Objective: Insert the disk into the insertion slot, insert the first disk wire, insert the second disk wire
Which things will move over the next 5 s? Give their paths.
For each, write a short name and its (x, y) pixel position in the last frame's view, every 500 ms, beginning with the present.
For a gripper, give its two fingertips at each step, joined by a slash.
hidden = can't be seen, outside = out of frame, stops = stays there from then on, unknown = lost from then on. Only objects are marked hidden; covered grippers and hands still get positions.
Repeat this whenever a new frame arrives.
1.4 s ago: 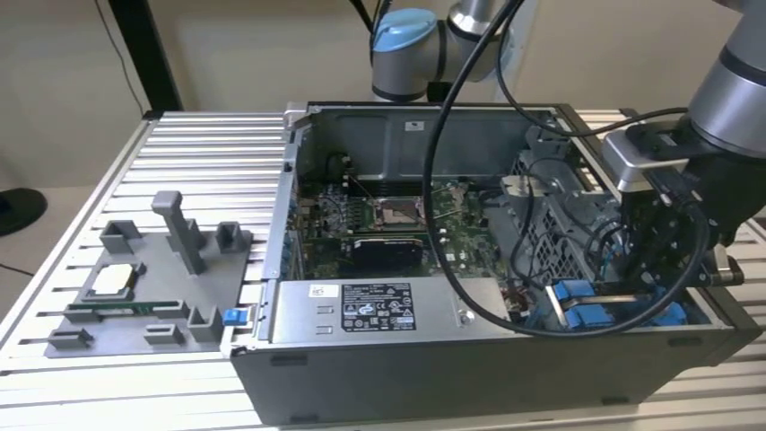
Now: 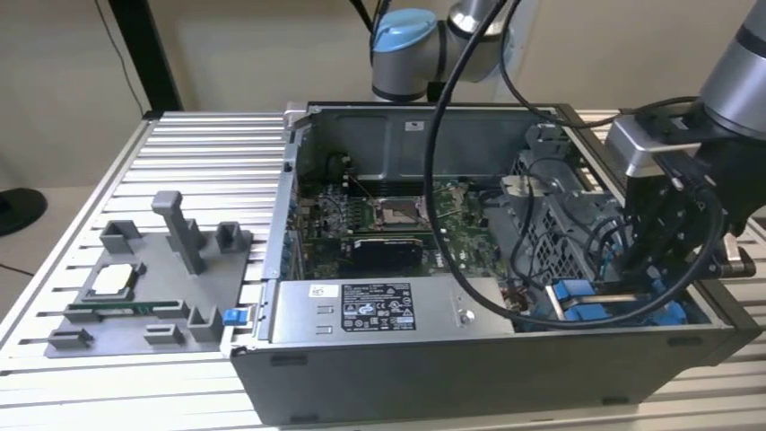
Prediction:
gripper: (634, 274)/(634, 274) (637, 269)/(637, 269) (641, 263)/(641, 263) (646, 259)/(646, 259) (659, 257)/(659, 257) (663, 254)/(663, 254) (672, 252)/(672, 252) (673, 253)/(673, 253) (671, 255)/(671, 255) stops

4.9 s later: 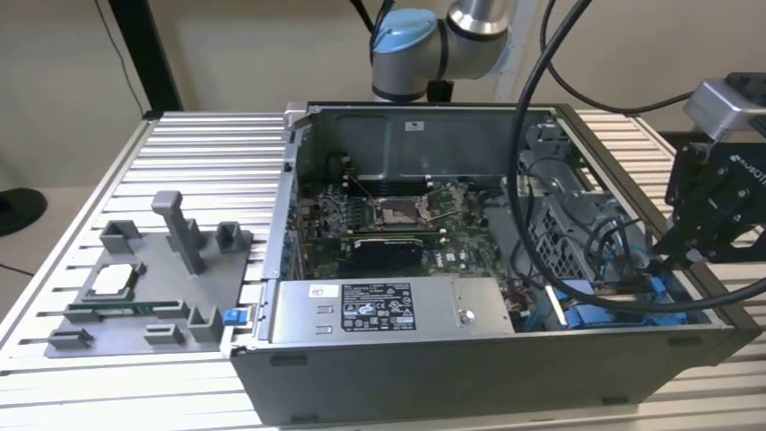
gripper: (666, 258)/(666, 258) (652, 218)/(699, 289) (650, 221)/(695, 292) (648, 220)/(690, 291) (648, 216)/(687, 288) (649, 217)/(689, 290) (650, 218)/(689, 290) (651, 219)/(691, 292) (651, 220)/(691, 293) (651, 222)/(690, 294) (660, 263)/(660, 263)

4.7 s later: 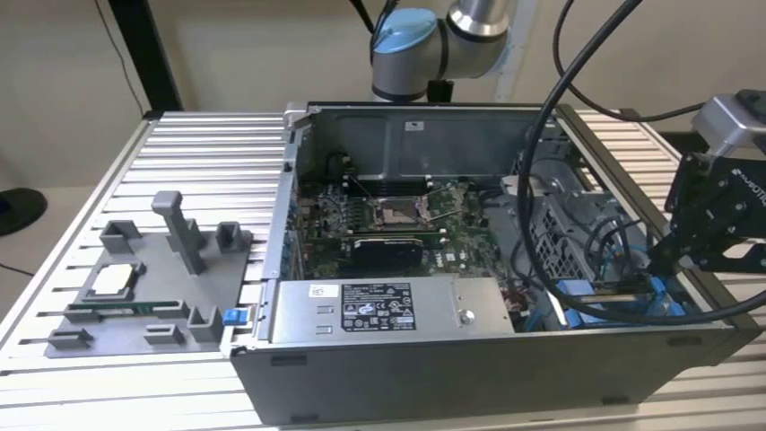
black disk cable: (625, 243) (625, 243) (625, 242) (626, 241) (625, 235) (623, 230) (620, 225) (609, 224) (601, 224) (593, 224) (592, 225)
gripper: (660, 263)/(660, 263) (659, 263)/(659, 263) (659, 263)/(659, 263) (662, 259)/(662, 259) (670, 248)/(670, 248) (671, 241)/(671, 241) (660, 240)/(660, 240) (642, 241)/(642, 241) (625, 242)/(625, 242) (616, 244)/(616, 244) (611, 246)/(611, 246)

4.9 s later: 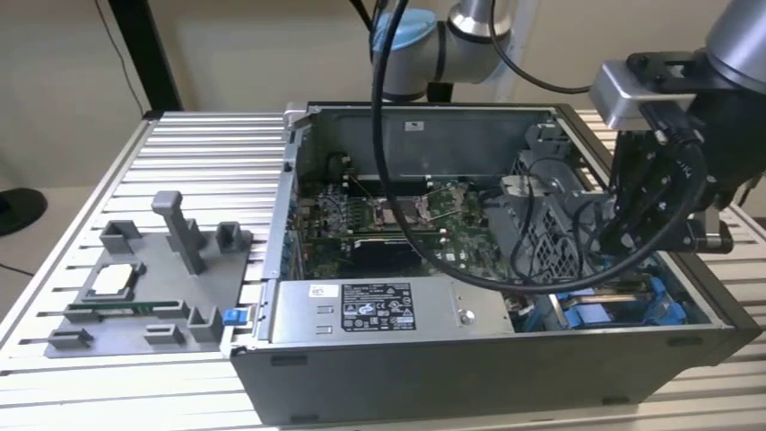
black disk cable: (592, 225) (592, 227) (594, 229) (596, 231) (597, 235) (598, 239) (600, 243) (600, 246) stops
gripper: (612, 245)/(612, 245) (614, 247)/(614, 247) (615, 248)/(615, 248) (618, 250)/(618, 250) (622, 252)/(622, 252) (622, 258)/(622, 258) (621, 263)/(621, 263) (621, 266)/(621, 266) stops

